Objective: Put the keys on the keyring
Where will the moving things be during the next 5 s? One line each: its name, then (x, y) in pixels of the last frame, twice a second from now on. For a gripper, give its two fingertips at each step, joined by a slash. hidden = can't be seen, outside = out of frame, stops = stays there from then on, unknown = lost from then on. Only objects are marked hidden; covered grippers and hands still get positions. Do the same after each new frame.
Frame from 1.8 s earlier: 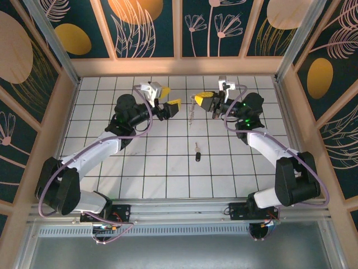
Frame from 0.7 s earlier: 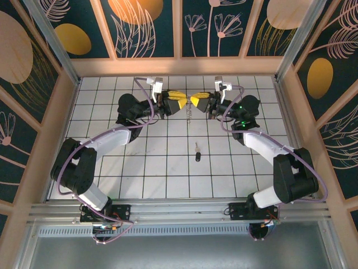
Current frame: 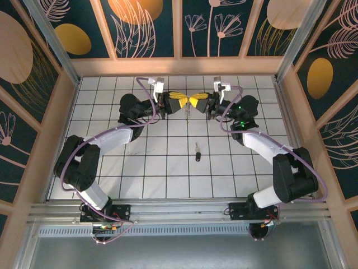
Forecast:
keyring with metal tag: (187, 111) (187, 112) (187, 112) (187, 114) (186, 115) (185, 116) (184, 117) (181, 119) (183, 125) (184, 124) (187, 122)
robot's left gripper: (187, 98)/(187, 99) (188, 98)/(188, 99) (188, 98)/(188, 100) (188, 99)/(188, 99) (188, 100)/(188, 100) (187, 103)/(187, 103) (182, 102)/(182, 102) (180, 104)/(180, 104) (183, 112)/(183, 112) (186, 111)/(186, 111) (188, 107)/(188, 107)
robot's right gripper: (191, 98)/(191, 98) (190, 99)/(190, 99) (191, 98)/(191, 98) (191, 98)/(191, 98) (191, 99)/(191, 99) (205, 99)/(209, 95) (210, 119)/(217, 120) (202, 139)/(209, 139) (208, 138)/(214, 138) (214, 135)/(220, 137) (214, 135)/(220, 137)

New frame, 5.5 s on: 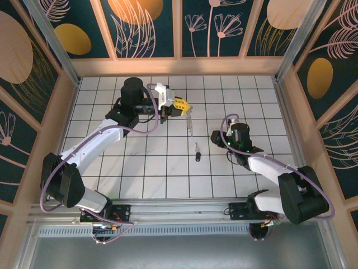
robot's left gripper: (189, 107)/(189, 107) (187, 108)/(187, 108) (189, 109)/(189, 109) (191, 110)/(191, 110) (192, 112)/(192, 112) (191, 112)/(191, 112) (192, 107)/(192, 111) (189, 99)/(190, 106) stops
robot's right gripper: (213, 134)/(219, 136) (211, 128)/(217, 129) (207, 114)/(210, 111) (199, 116)/(200, 111) (193, 116)/(193, 112) (192, 114)/(192, 113) (197, 108)/(197, 108) (200, 104)/(200, 104) (199, 103)/(199, 103) (196, 103)/(196, 103) (193, 104)/(193, 104)

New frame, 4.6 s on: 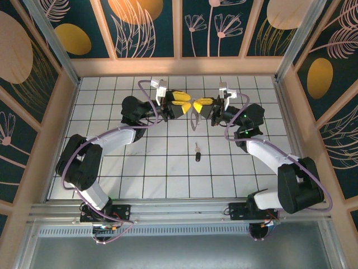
keyring with metal tag: (195, 116) (190, 116) (190, 117) (190, 118) (186, 118) (181, 119) stops
robot's left gripper: (190, 98)/(190, 104) (191, 100)/(191, 103) (191, 101)/(191, 101) (193, 103)/(193, 103) (188, 103)/(188, 103) (184, 104)/(184, 104) (181, 105)/(181, 105) stops
robot's right gripper: (195, 103)/(195, 103) (193, 104)/(193, 104) (193, 103)/(193, 103) (199, 105)/(201, 100) (209, 124)/(213, 121) (209, 133)/(215, 133) (202, 146)/(208, 146) (196, 147)/(201, 148) (197, 148)/(200, 148) (198, 149)/(201, 149) (199, 149)/(199, 149)

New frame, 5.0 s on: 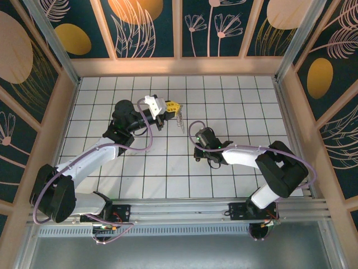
keyring with metal tag: (180, 119) (181, 119) (184, 120) (188, 122) (191, 124) (191, 125) (192, 124) stops
key with black tag: (197, 152) hidden hidden hidden (205, 119) (199, 119) (196, 117) (196, 115) (198, 115) stops
robot's left gripper: (179, 106)/(179, 106) (179, 106)/(179, 106) (180, 107)/(180, 107) (184, 109)/(184, 109) (190, 110)/(190, 110) (193, 111)/(193, 111) (194, 112)/(194, 112) stops
robot's right gripper: (199, 149)/(199, 149) (204, 140)/(204, 140) (212, 120)/(213, 120) (211, 115)/(211, 115) (206, 113)/(206, 113) (200, 113)/(200, 113) (198, 111)/(198, 111) (198, 109)/(198, 109) (200, 108)/(200, 108) stops

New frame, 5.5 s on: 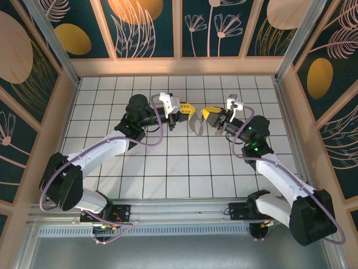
robot's right gripper: (204, 110)/(204, 110) (201, 109)/(201, 109) (199, 108)/(199, 108) (201, 108)/(201, 108) (201, 109)/(201, 109) (208, 110)/(211, 107) (208, 112)/(212, 107) (208, 114)/(210, 108) (208, 113)/(210, 107) (204, 113)/(206, 107) (204, 109)/(204, 109)

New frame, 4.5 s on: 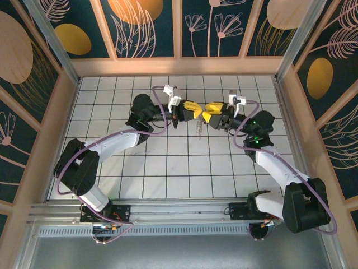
keyring with metal tag: (200, 124) (199, 124) (200, 123) (197, 115) (193, 116) (192, 118) (192, 119) (191, 119) (190, 116) stops
key with black tag: (204, 118) (204, 119) (204, 116) (202, 111) (199, 111) (197, 113) (196, 113) (196, 112) (194, 108) stops
robot's left gripper: (201, 109)/(201, 109) (201, 109)/(201, 109) (201, 103)/(202, 108) (188, 94)/(190, 102) (189, 98)/(190, 106) (191, 103)/(192, 108) (192, 105)/(192, 107) (192, 106)/(192, 106) (190, 101)/(190, 101) stops
robot's right gripper: (204, 113)/(206, 107) (204, 109)/(204, 109) (203, 108)/(203, 108) (201, 100)/(201, 100) (198, 103)/(198, 103) (195, 105)/(195, 105) (193, 106)/(193, 106) (194, 105)/(195, 101) (203, 109)/(207, 103) (195, 111)/(200, 105) (192, 108)/(197, 103)

